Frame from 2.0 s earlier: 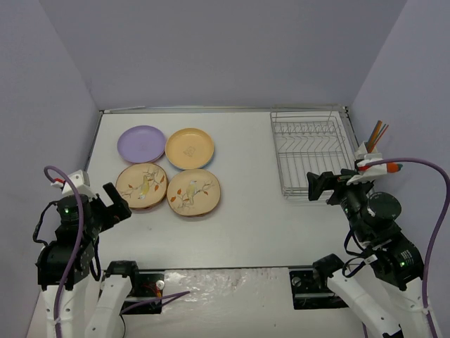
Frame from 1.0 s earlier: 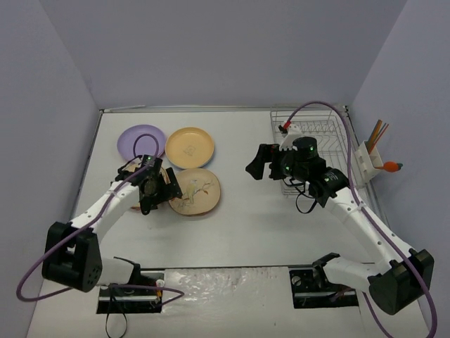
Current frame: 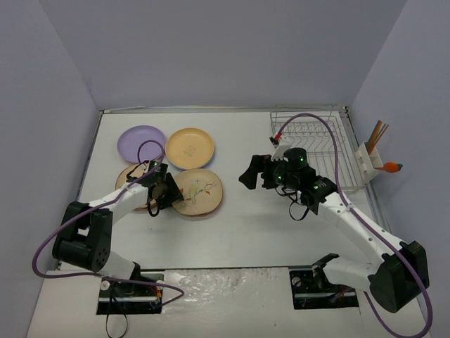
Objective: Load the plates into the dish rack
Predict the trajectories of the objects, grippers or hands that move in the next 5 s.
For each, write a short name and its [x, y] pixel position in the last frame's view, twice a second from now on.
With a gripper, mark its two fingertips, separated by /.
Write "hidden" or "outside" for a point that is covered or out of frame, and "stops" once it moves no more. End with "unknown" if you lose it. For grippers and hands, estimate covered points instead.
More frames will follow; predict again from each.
beige bird plate: [196, 192] [198, 192] [196, 192] [197, 191] [198, 193] [198, 195] [200, 186] [204, 180] [223, 171] [300, 119] [338, 129]
robot's left gripper: [174, 204]/[183, 199] [175, 205]/[179, 203] [174, 204]/[177, 202] [177, 201]/[178, 200] [179, 205]/[180, 204] [179, 207]/[180, 205] [182, 199]/[183, 197] [184, 197]/[185, 196] [178, 186]/[190, 174] [139, 179]/[166, 173] [132, 186]/[161, 184]
robot's right gripper: [240, 178]/[261, 175] [236, 182]/[256, 178] [228, 182]/[248, 180] [216, 182]/[234, 185] [213, 185]/[230, 191] [214, 191]/[230, 196] [213, 191]/[226, 195] [219, 183]/[221, 183] [238, 173]/[240, 174] [311, 122]/[316, 122] [349, 127]/[353, 126]

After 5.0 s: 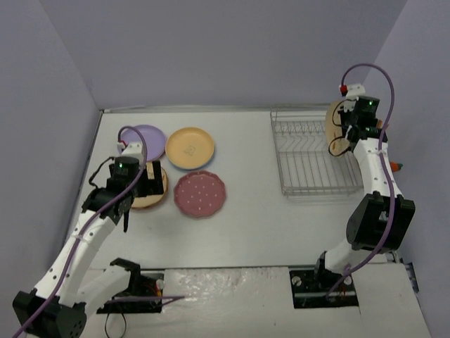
beige bird plate: [338, 129] [343, 116] [345, 117] [343, 123] stops
robot's left gripper: [132, 185]/[160, 183] [131, 185]/[160, 184] [130, 185]/[159, 184] [130, 186]/[158, 184] [132, 187]/[160, 184] [135, 200]/[162, 191] [126, 217]/[146, 197] [114, 209]/[130, 189] [120, 207]/[132, 193] [123, 203]/[126, 199] [125, 206]/[127, 203]
robot's right gripper: [349, 127]/[353, 127] [357, 111]/[361, 110] [358, 112]/[362, 112] [358, 119]/[362, 118] [348, 123]/[358, 123] [345, 110]/[373, 113] [292, 121]/[315, 125] [255, 153]/[276, 152] [251, 162]/[271, 158] [251, 164]/[271, 160] [250, 165]/[269, 161]

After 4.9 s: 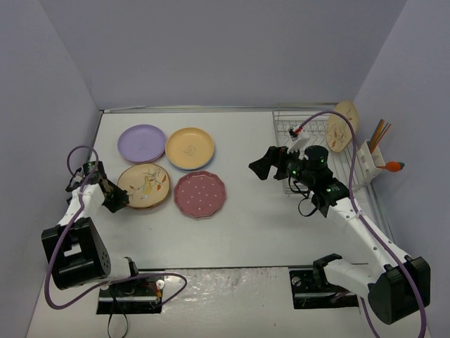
beige bird plate: [143, 186] [148, 187] [154, 189] [160, 192] [162, 191] [162, 190] [164, 184] [163, 178] [175, 169] [187, 161] [214, 149]
robot's left gripper: [124, 205]/[127, 202] [134, 207]/[135, 204] [141, 210]/[142, 208] [148, 215]/[149, 212] [147, 218]/[152, 207] [153, 209]/[156, 202] [154, 203]/[155, 201] [152, 191]/[153, 188] [171, 178]/[171, 176] [180, 173]/[181, 172] [184, 173]/[184, 172]
robot's right gripper: [250, 165]/[269, 161] [246, 167]/[266, 163] [243, 170]/[262, 165] [241, 172]/[260, 167] [240, 172]/[259, 167] [237, 173]/[256, 167] [235, 176]/[253, 169] [220, 171]/[238, 167] [201, 163]/[218, 163] [200, 161]/[210, 161] [211, 160]/[215, 160]

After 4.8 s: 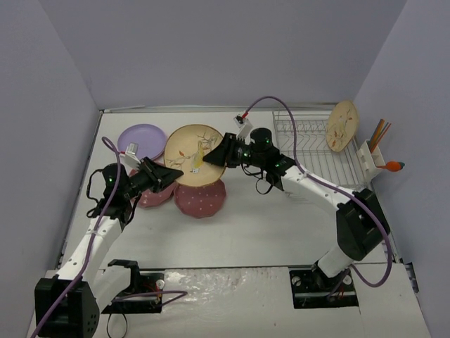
beige bird plate: [195, 156] [251, 135] [308, 115] [334, 116] [335, 124] stops
robot's left gripper: [181, 173]/[182, 171] [180, 178]/[186, 167] [152, 180]/[173, 171] [133, 193]/[159, 187] [131, 194]/[157, 188] [132, 194]/[157, 188] [133, 193]/[158, 187] [154, 214]/[174, 200] [171, 217]/[187, 205] [178, 206]/[185, 201] [185, 204]/[187, 202]
robot's right gripper: [205, 159]/[209, 159] [231, 157]/[235, 156] [303, 124]/[308, 123] [348, 114]/[353, 114] [345, 119]/[350, 119] [339, 128]/[343, 128] [335, 114]/[357, 115] [280, 117]/[305, 115] [238, 173]/[258, 168] [237, 181]/[257, 177] [235, 185]/[254, 185]

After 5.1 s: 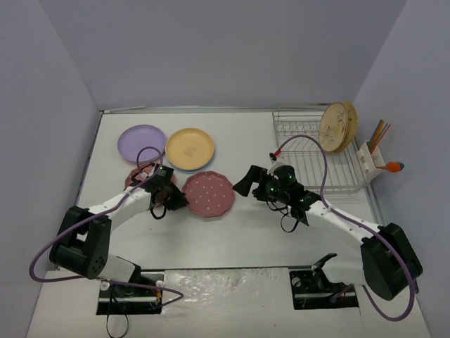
pink polka-dot plate: [208, 194] [209, 194] [208, 195] [209, 194] [217, 183] [271, 143] [317, 119] [328, 117] [326, 122] [327, 127] [328, 129]
robot's left gripper: [185, 203]/[187, 201] [188, 203]/[190, 201] [189, 206]/[190, 204] [189, 213]/[190, 211] [188, 204]/[197, 190] [152, 190]/[176, 177] [116, 196]/[144, 186] [114, 200]/[141, 191] [112, 200]/[139, 190] [113, 201]/[140, 191] [121, 205]/[145, 191]
robot's right gripper: [234, 187]/[252, 191] [224, 194]/[241, 202] [217, 195]/[229, 203] [221, 197]/[224, 199] [232, 188]/[236, 188] [283, 132]/[288, 132] [335, 113]/[341, 112] [342, 110]/[347, 110] [335, 122]/[340, 122] [324, 120]/[345, 120] [298, 104]/[326, 105]

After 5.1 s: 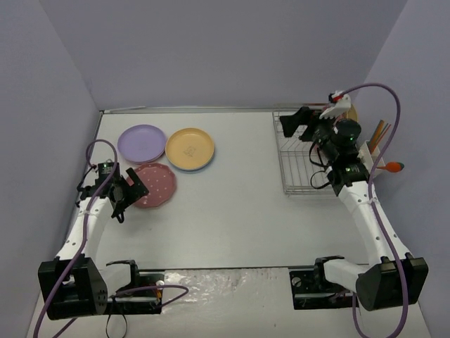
pink polka-dot plate: [150, 185] [150, 185] [150, 185] [155, 186] [170, 197] [188, 200] [191, 198] [191, 198] [204, 186] [246, 151] [289, 117]
robot's left gripper: [123, 209]/[145, 193] [129, 217]/[146, 200] [132, 210]/[144, 195] [138, 203]/[140, 201] [155, 216]/[156, 214] [170, 215]/[171, 212] [173, 215]/[174, 212] [175, 213]/[176, 211] [176, 213]/[177, 211] [173, 209]/[182, 191] [138, 186]/[163, 174]
robot's right gripper: [281, 117]/[305, 117] [247, 160]/[264, 157] [244, 167]/[259, 163] [240, 168]/[255, 164] [215, 191]/[231, 189] [209, 196]/[226, 200] [206, 198]/[222, 205] [204, 199]/[214, 205] [207, 198]/[209, 200] [220, 187]/[223, 188] [290, 123]/[295, 123]

